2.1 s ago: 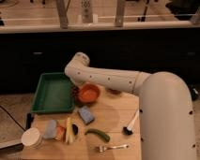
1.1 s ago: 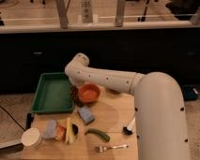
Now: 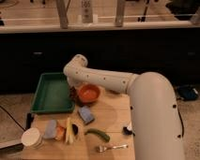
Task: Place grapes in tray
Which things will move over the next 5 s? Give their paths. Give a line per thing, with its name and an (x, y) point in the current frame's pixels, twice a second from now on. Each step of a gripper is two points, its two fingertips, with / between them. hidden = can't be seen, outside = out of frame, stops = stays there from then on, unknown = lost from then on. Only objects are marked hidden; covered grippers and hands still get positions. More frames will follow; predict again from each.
bunch of dark red grapes: (73, 94) (73, 94) (73, 94) (72, 95) (71, 95) (69, 95) (67, 95) (66, 95) stops
robot's right gripper: (72, 88)/(71, 87) (72, 89)/(70, 88) (71, 89)/(69, 88) (69, 89)/(68, 89) (68, 90)/(66, 89) (66, 90)/(64, 89) (64, 90)/(63, 90) (63, 90)/(62, 90) stops

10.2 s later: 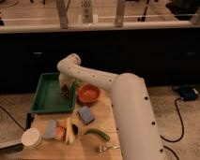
robot's right gripper: (63, 87)/(61, 87) (63, 87)/(61, 87) (63, 87)/(62, 87) (65, 87)/(60, 87) (70, 87)/(53, 85) (71, 87)/(52, 85) stops

